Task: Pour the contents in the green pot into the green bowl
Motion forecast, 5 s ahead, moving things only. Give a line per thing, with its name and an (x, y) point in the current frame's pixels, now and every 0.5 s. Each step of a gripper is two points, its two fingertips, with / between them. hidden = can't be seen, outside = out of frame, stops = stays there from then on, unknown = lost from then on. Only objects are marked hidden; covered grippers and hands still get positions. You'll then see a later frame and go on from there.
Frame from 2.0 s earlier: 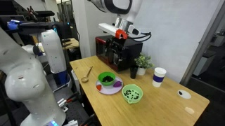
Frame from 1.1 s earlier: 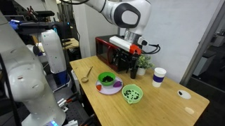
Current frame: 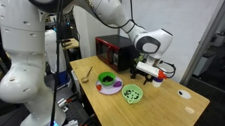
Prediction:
gripper: (144, 84)/(132, 79) (144, 84)/(132, 79) (144, 86)/(132, 82) (144, 88)/(132, 85) (145, 93)/(133, 90) (147, 93)/(135, 91) (147, 93)/(136, 91) (149, 94)/(137, 92) (148, 96)/(140, 94) (145, 96)/(143, 95) (142, 94)/(141, 94)

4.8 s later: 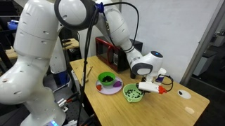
light green pot: (133, 93) (130, 90) (128, 86) (126, 82) (124, 77) (122, 76) (122, 76) (122, 76) (120, 73) (118, 71) (116, 69)
gripper: (143, 95)/(142, 95) (140, 93)/(139, 92) (142, 87)/(141, 87) (140, 81)/(139, 81) (136, 79)/(135, 78) (134, 78)/(133, 77) (134, 78)/(133, 77) (134, 77)/(133, 77) (131, 73)/(130, 73) (131, 68)/(130, 68) (126, 64)/(125, 65)

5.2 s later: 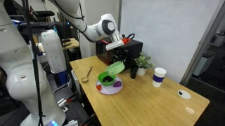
light green pot: (115, 68) (115, 70) (115, 70) (116, 68) (116, 67) (117, 67) (116, 67) (115, 65) (114, 65) (114, 65) (114, 62)
gripper: (125, 64)/(124, 64) (125, 65)/(124, 66) (123, 65)/(122, 65) (123, 62)/(122, 62) (121, 60)/(120, 61) (121, 58)/(121, 59) (120, 58)/(119, 59) (118, 56)/(117, 57) (116, 56)/(116, 57) (116, 56)/(116, 57) (117, 53)/(117, 54)

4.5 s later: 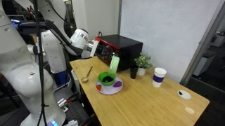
light green pot: (114, 65) (114, 62) (114, 58) (111, 57) (110, 58) (109, 56) (108, 56) (110, 58) (117, 63) (121, 67) (127, 72)
gripper: (116, 56)/(116, 57) (117, 53)/(117, 54) (113, 49)/(113, 50) (109, 49)/(109, 50) (109, 50)/(109, 50) (106, 48)/(106, 49) (105, 48)/(106, 49) (108, 49)/(108, 50) (117, 53)/(117, 54) (123, 57)/(123, 58) (131, 62)/(131, 63)

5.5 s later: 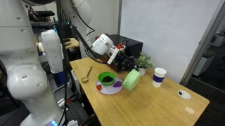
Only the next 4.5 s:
light green pot: (132, 80) (135, 88) (134, 89) (132, 92) (131, 93) (135, 95) stops
gripper: (138, 71)/(138, 72) (143, 80)/(142, 81) (143, 85)/(142, 86) (142, 90)/(141, 90) (141, 94)/(140, 94) (145, 94)/(139, 92) (149, 81)/(138, 80) (135, 69)/(125, 68) (134, 68)/(124, 68) (122, 68)/(113, 65)

